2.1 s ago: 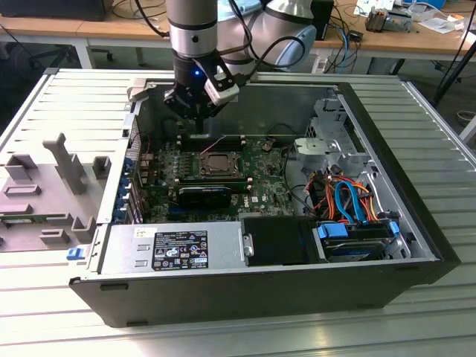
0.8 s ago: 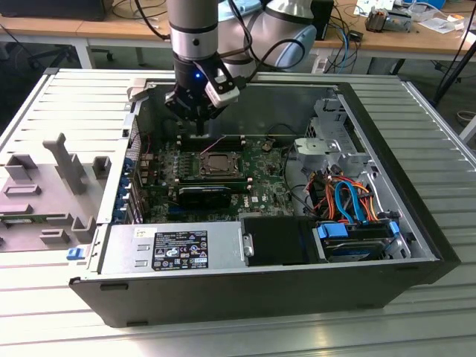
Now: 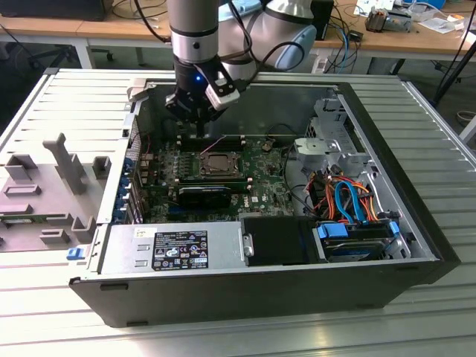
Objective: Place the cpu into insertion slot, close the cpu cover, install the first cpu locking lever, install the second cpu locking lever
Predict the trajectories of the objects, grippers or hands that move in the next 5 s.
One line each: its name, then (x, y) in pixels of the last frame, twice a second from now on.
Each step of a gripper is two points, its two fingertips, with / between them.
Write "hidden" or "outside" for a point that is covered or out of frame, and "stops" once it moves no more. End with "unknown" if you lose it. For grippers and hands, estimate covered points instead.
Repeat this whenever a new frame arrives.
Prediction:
gripper: (201, 136)/(201, 136) (201, 138)/(201, 138) (201, 139)/(201, 139) (202, 141)/(202, 141) (202, 142)/(202, 142) (203, 143)/(203, 143) (204, 145)/(204, 145) (205, 146)/(204, 146) (206, 147)/(206, 147) (207, 148)/(207, 148) (210, 148)/(209, 148)

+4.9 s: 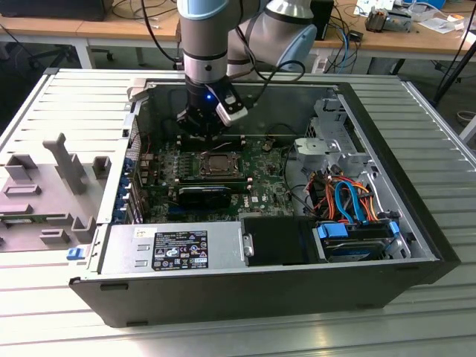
gripper: (209, 148)/(209, 148) (212, 149)/(212, 149) (216, 149)/(215, 150) (218, 150)/(218, 150) (221, 150)/(221, 150) (222, 150)/(222, 151) (223, 151)/(222, 151) (224, 152)/(223, 152) (225, 152)/(225, 152) stops

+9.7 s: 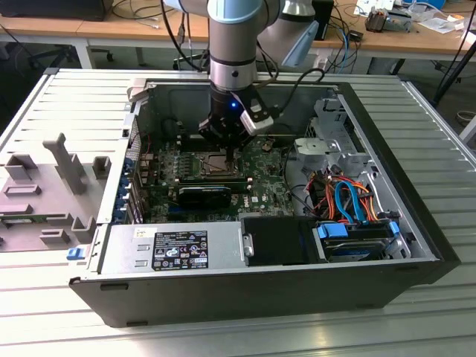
gripper: (229, 161)/(229, 161) (230, 160)/(229, 160) (230, 159)/(230, 159) (230, 157)/(230, 157) (230, 155)/(230, 155) (231, 151)/(230, 151) (231, 150)/(230, 150) (231, 150)/(230, 150) (231, 150)/(230, 150) (231, 152)/(231, 152) (231, 155)/(231, 155)

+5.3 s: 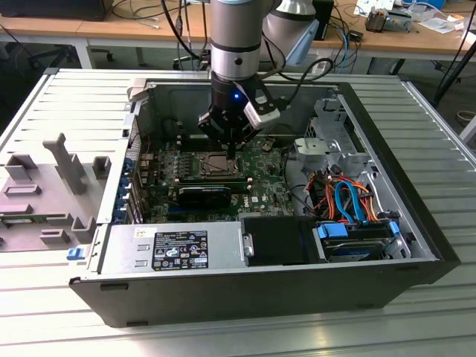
gripper: (232, 159)/(231, 159) (233, 165)/(233, 165) (234, 167)/(234, 167) (235, 171)/(234, 171) (234, 174)/(234, 174) (232, 176)/(232, 176) (229, 176)/(228, 176) (224, 177)/(223, 177) (219, 178)/(219, 178) (214, 179)/(214, 179) (214, 179)/(214, 179)

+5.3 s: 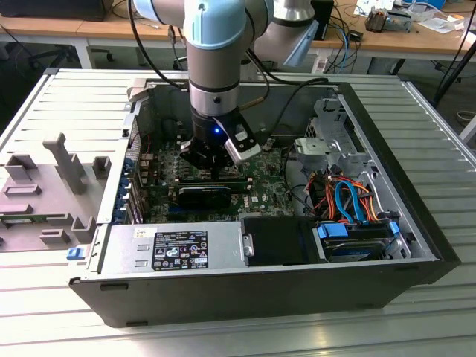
gripper: (216, 180)/(216, 180) (229, 180)/(229, 180) (236, 178)/(235, 178) (234, 177)/(233, 177) (230, 177)/(230, 177) (223, 177)/(223, 177) (218, 178)/(218, 178) (222, 179)/(222, 179) (233, 179)/(233, 179) stops

